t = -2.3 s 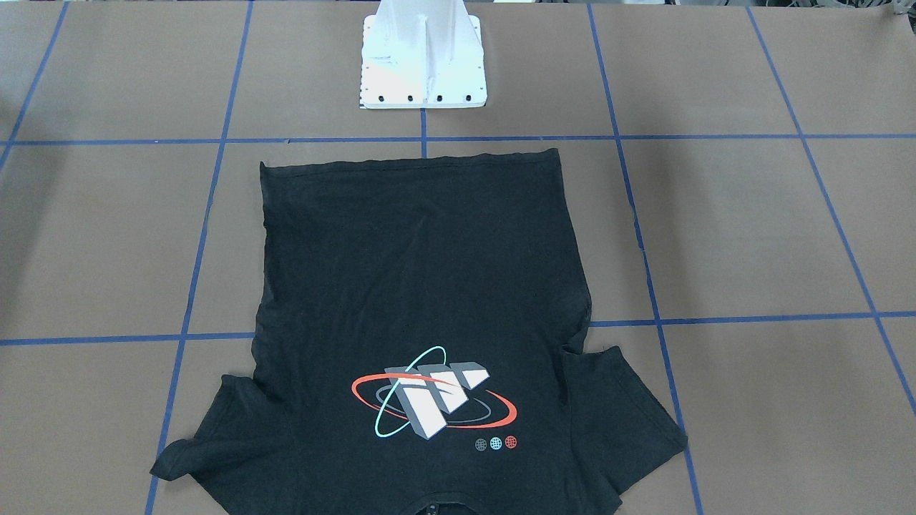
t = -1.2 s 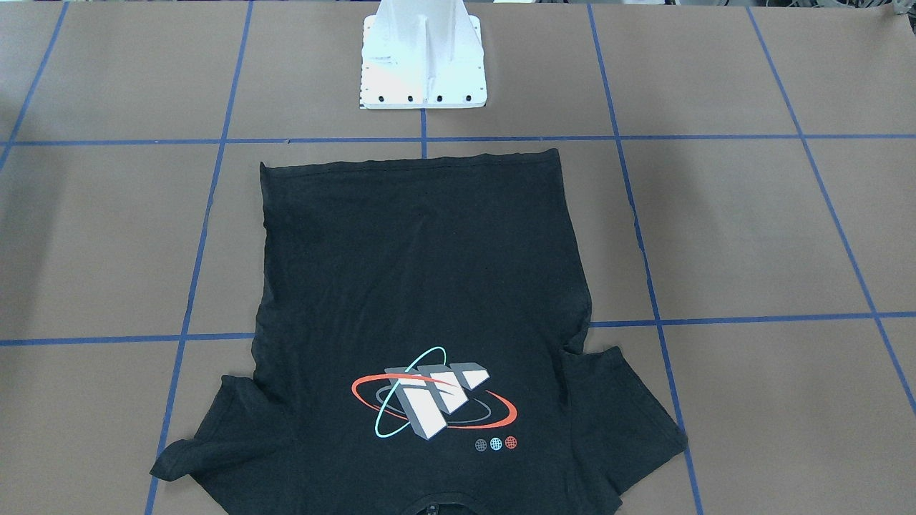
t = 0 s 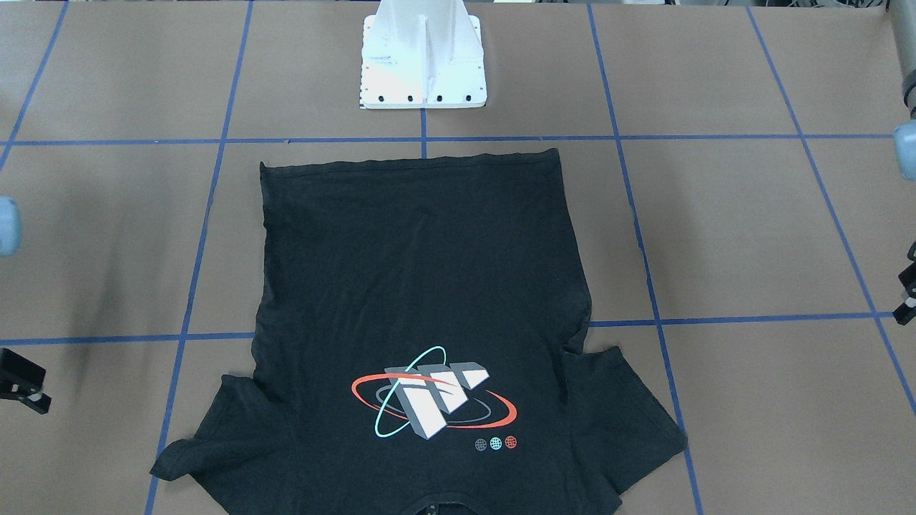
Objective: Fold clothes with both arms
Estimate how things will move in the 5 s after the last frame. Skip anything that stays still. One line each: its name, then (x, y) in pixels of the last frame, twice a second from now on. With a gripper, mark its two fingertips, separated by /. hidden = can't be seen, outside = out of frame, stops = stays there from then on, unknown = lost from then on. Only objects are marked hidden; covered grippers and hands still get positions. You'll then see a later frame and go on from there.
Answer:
robot's left gripper: outside/(898, 322) (912, 389)/(846, 363) (896, 395)/(832, 369) (883, 395)/(819, 369) stops
robot's right gripper: (44, 408)/outside (134, 434)/(66, 456) (175, 454)/(113, 470) (191, 452)/(134, 465) (188, 459)/(154, 466) (175, 468)/(175, 468) (172, 479)/(171, 480) (180, 496)/(149, 492) (177, 493)/(143, 487) (180, 486)/(148, 480) (184, 484)/(151, 478)

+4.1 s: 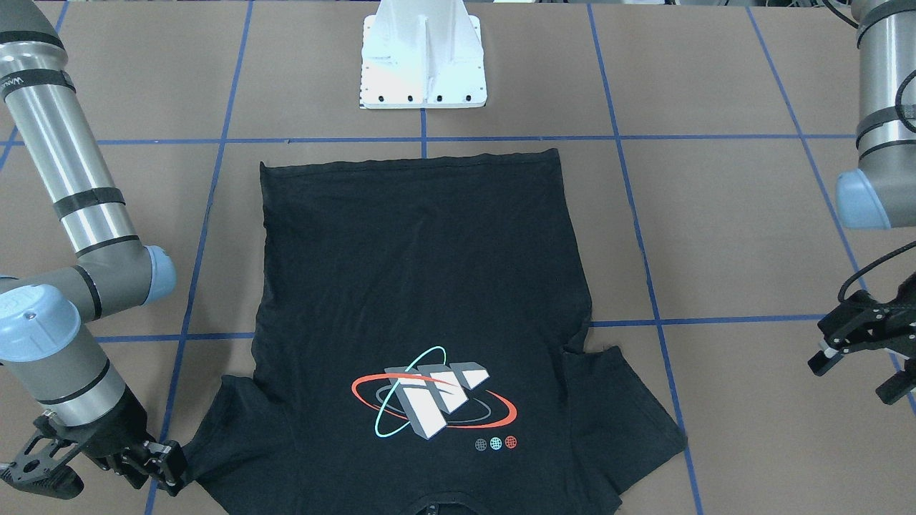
robot's right gripper: (178, 491)/(145, 484) (181, 485)/(148, 479) (187, 484)/(154, 478) (194, 480)/(161, 475) (190, 479)/(159, 473) (177, 482)/(176, 482) (204, 480)/(203, 480) (267, 452)/(266, 452) (331, 447)/(330, 447) (349, 472)/(348, 472) (351, 479)/(349, 479)

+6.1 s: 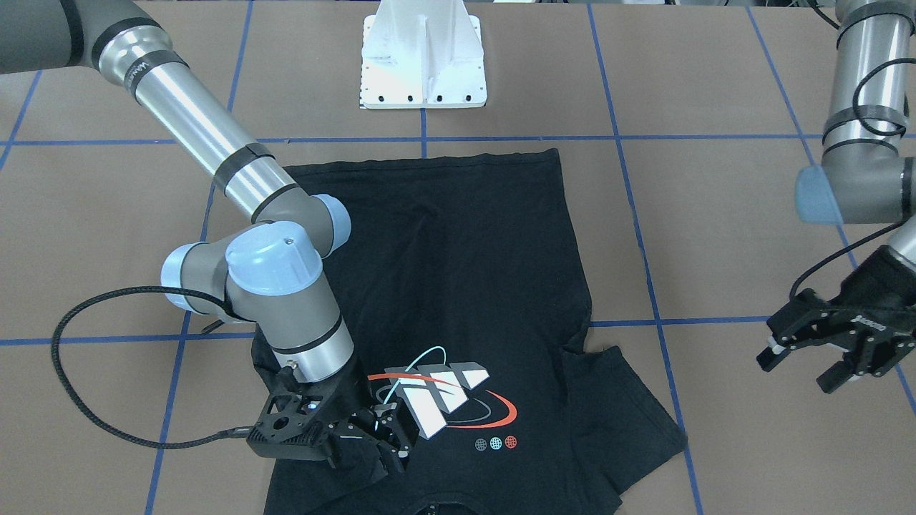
robot's left gripper: (821, 388)/(764, 367) (737, 409)/(685, 402) (708, 428)/(661, 428) (707, 434)/(663, 438) (704, 441)/(664, 445) (702, 445)/(668, 448) (699, 446)/(672, 449) (696, 447)/(673, 449) stops
robot's right gripper: (403, 466)/(342, 463) (348, 447)/(286, 440) (311, 403)/(252, 398) stops

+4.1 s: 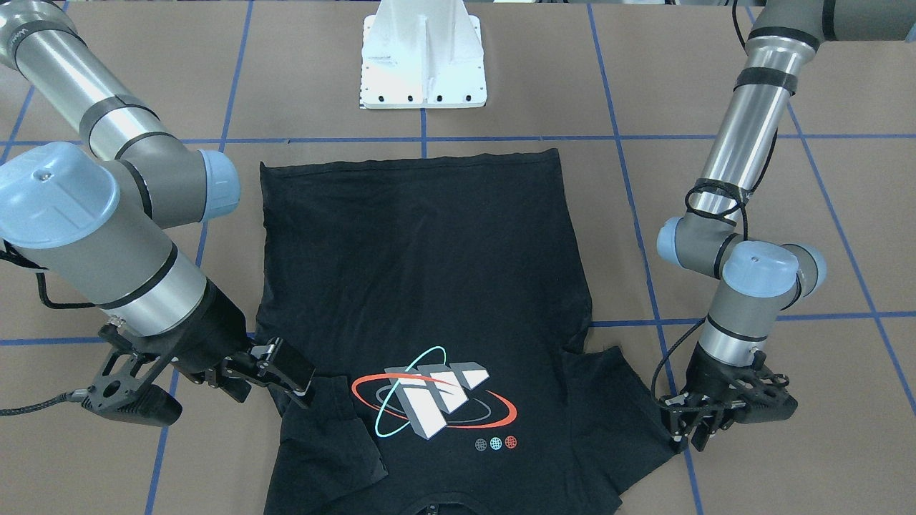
robot's left gripper: (695, 447)/(674, 449) (694, 448)/(673, 449) (690, 447)/(671, 448) (691, 447)/(671, 448) (689, 447)/(672, 448) (680, 448)/(679, 448) (665, 448)/(664, 448) (617, 428)/(617, 428) (522, 406)/(522, 406) (487, 421)/(487, 421) (501, 443)/(501, 443)
robot's right gripper: (309, 401)/(249, 396) (309, 401)/(249, 396) (308, 401)/(249, 396) (308, 401)/(249, 397) (308, 401)/(249, 397) (308, 401)/(249, 397) (308, 401)/(249, 397) (308, 400)/(249, 396) (306, 401)/(247, 397) (294, 406)/(235, 402) (286, 409)/(226, 405)

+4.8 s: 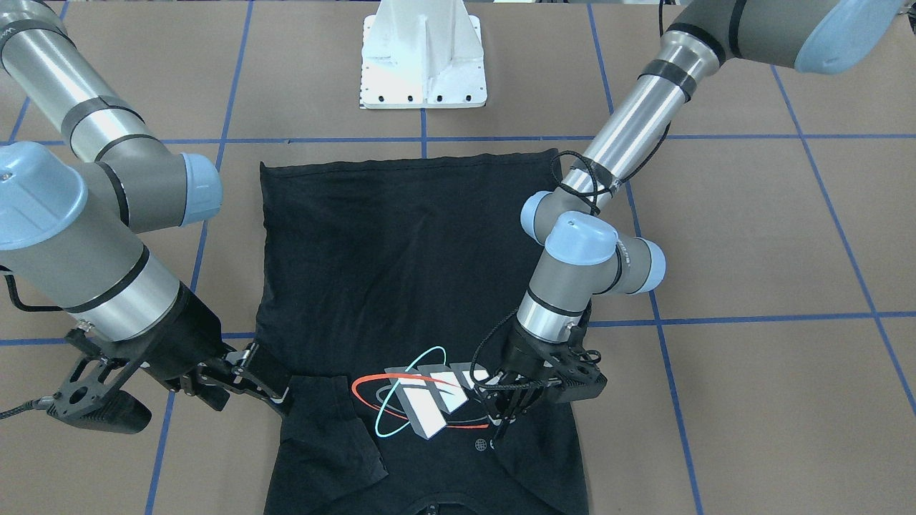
robot's left gripper: (494, 435)/(494, 435) (501, 453)/(501, 453) (499, 458)/(498, 458) (512, 448)/(469, 452) (506, 403)/(456, 402) (543, 309)/(494, 310) (585, 238)/(536, 236) (607, 211)/(557, 208) (607, 193)/(563, 189) (587, 178)/(548, 174) (590, 179)/(551, 175)
robot's right gripper: (288, 408)/(228, 404) (280, 409)/(221, 405) (276, 409)/(217, 405) (275, 409)/(216, 405) (265, 389)/(208, 383) (228, 314)/(175, 304) (211, 250)/(160, 243) (203, 220)/(154, 216) (222, 199)/(175, 197) (255, 181)/(208, 181) (283, 176)/(237, 178)

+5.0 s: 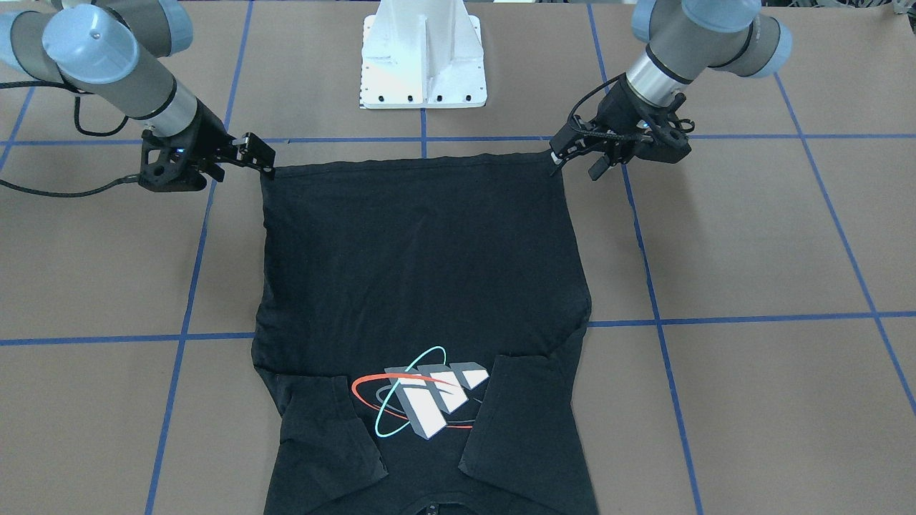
robot's left gripper: (590, 179)/(551, 175) (591, 180)/(552, 176) (592, 181)/(553, 177) (593, 182)/(554, 179) (592, 182)/(553, 178) (592, 181)/(553, 177) (592, 181)/(553, 177) (594, 180)/(555, 177) (595, 176)/(556, 174) (579, 164)/(542, 165) (571, 157)/(534, 159)
robot's right gripper: (281, 176)/(236, 178) (288, 178)/(243, 179) (293, 176)/(248, 177) (295, 175)/(253, 176) (287, 177)/(261, 178) (282, 177)/(258, 177) (272, 176)/(271, 176) (281, 167)/(279, 167) stops

